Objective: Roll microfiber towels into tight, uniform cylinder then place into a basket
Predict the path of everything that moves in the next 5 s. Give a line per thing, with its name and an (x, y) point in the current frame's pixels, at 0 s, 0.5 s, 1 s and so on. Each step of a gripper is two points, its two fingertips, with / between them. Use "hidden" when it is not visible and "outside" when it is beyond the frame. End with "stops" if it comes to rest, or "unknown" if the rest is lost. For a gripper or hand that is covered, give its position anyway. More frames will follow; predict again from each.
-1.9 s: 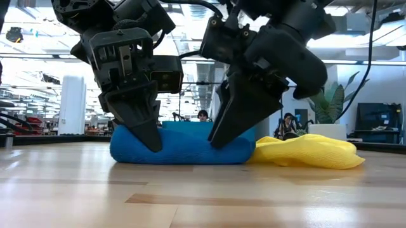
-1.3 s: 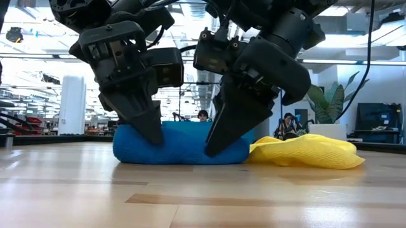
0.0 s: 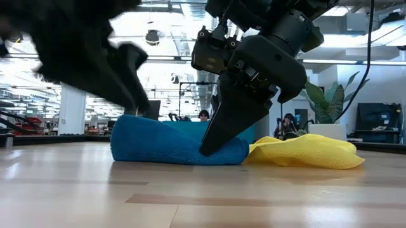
blue microfiber towel: (178, 143) (178, 149) (173, 149) (167, 149) (168, 148) (169, 147) (169, 147) (167, 146) (171, 141) (183, 116) (194, 99)
robot's left gripper: (153, 107)/(139, 107) (152, 144)/(148, 147) (131, 162)/(126, 164) (124, 175)/(120, 179) (130, 170)/(127, 173) (133, 167)/(130, 170) (132, 168)/(130, 171) (131, 160)/(129, 162) (139, 147)/(136, 148) (157, 115)/(156, 115) (178, 93)/(178, 93)
robot's right gripper: (210, 164)/(207, 162) (209, 163)/(206, 162) (205, 161)/(204, 160) (203, 160)/(201, 159) (201, 159)/(200, 158) (197, 123)/(195, 126) (192, 146)/(190, 145) (196, 159)/(195, 157) (197, 154)/(196, 153) (202, 114)/(202, 114) (207, 99)/(207, 99)

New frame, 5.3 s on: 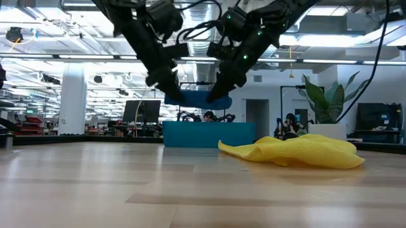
blue microfiber towel: (198, 99) (204, 99) (209, 102) (207, 115) (206, 125) hidden hidden hidden hidden hidden hidden
robot's left gripper: (182, 99)/(181, 100) (189, 97)/(189, 98) (195, 103)/(195, 105) (189, 117)/(189, 118) (191, 128)/(191, 129) (188, 131)/(188, 132) (189, 125)/(189, 129) (187, 117)/(187, 121) (186, 101)/(187, 104) (182, 87)/(183, 88) (190, 88)/(189, 87)
robot's right gripper: (209, 99)/(209, 99) (212, 98)/(212, 97) (217, 98)/(217, 97) (217, 120)/(217, 120) (222, 127)/(222, 127) (225, 132)/(225, 131) (225, 132)/(224, 131) (227, 134)/(225, 130) (227, 124)/(224, 121) (237, 107)/(234, 107) (261, 92)/(258, 94)

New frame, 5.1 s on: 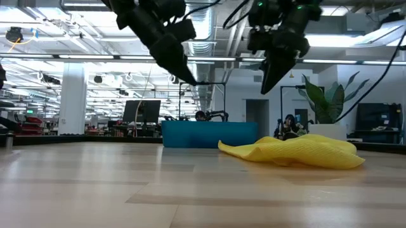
yellow microfiber towel: (298, 151) (298, 151) (298, 151) (298, 151) (298, 151) (302, 152) (305, 153) (301, 152) (267, 141) (239, 135) (228, 135)
robot's left gripper: (195, 84)/(194, 83) (212, 75)/(215, 68) (213, 94)/(219, 88) (225, 115)/(233, 111) (225, 139)/(233, 137) (226, 148)/(234, 146) (231, 150)/(236, 150) (223, 147)/(223, 147) (210, 96)/(210, 96) (187, 76)/(187, 76) (189, 70)/(189, 70)
robot's right gripper: (264, 91)/(261, 93) (271, 84)/(270, 85) (272, 77)/(272, 76) (282, 88)/(281, 86) (276, 84)/(276, 83) (276, 83)/(276, 83) (276, 83)/(276, 83) (276, 84)/(276, 83) (274, 82)/(274, 81) (263, 69)/(263, 72) (229, 86)/(228, 84)

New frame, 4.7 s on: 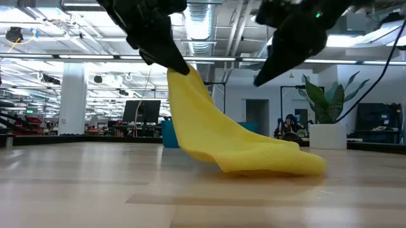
yellow microfiber towel: (230, 135) (227, 135) (227, 134) (226, 132) (206, 129) (158, 118) (136, 100) (137, 96) (141, 95) stops
robot's left gripper: (190, 71)/(190, 71) (188, 70)/(188, 70) (189, 68)/(189, 68) (183, 66)/(183, 66) (172, 37)/(172, 37) (161, 16)/(161, 16) outside outside outside outside (135, 1)/(135, 1)
robot's right gripper: (255, 83)/(254, 83) (220, 77)/(219, 76) (203, 86)/(200, 83) (205, 115)/(201, 110) (220, 126)/(216, 122) (225, 132)/(221, 128) (233, 136)/(229, 133) (255, 145)/(249, 142) (272, 150)/(266, 147) (285, 151)/(278, 149) (281, 139)/(278, 138)

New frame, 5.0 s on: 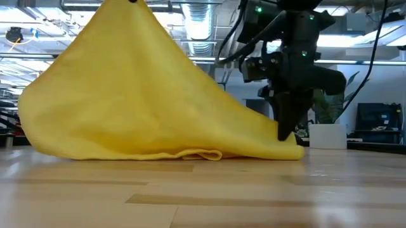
yellow microfiber towel: (141, 98) (150, 98) (172, 85) (191, 60) (197, 58) (203, 57) (203, 92) (209, 111) (217, 122) (221, 138) (221, 145)
robot's left gripper: (135, 1)/(135, 1) (130, 3)/(130, 3) outside outside outside outside outside (93, 18)/(93, 18) (122, 63)/(122, 63) (132, 80)/(132, 80) (133, 96)/(133, 96)
robot's right gripper: (280, 139)/(277, 138) (289, 115)/(289, 115) (302, 33)/(301, 33) outside outside outside outside outside (347, 38)/(347, 38) (334, 92)/(334, 92) (331, 114)/(331, 114)

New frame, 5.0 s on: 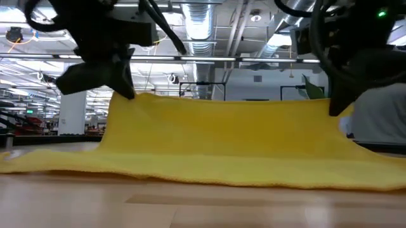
yellow microfiber towel: (221, 146) (218, 144) (214, 142) (211, 146) (208, 154) (206, 157) (205, 161) (204, 163) (205, 161) (205, 158) (206, 156)
robot's left gripper: (131, 96)/(131, 96) (96, 99)/(96, 99) (51, 118)/(51, 118) (24, 125)/(24, 125) (18, 126)/(14, 126) (22, 126)/outside outside (78, 60)/(56, 60) (102, 125)/(85, 129) (99, 150)/(84, 155) (118, 155)/(110, 161)
robot's right gripper: (332, 115)/(332, 115) (383, 124)/(382, 124) outside outside outside outside outside (365, 40)/(346, 45) (356, 129)/(339, 125) (342, 163)/(333, 158) (309, 160)/(305, 155)

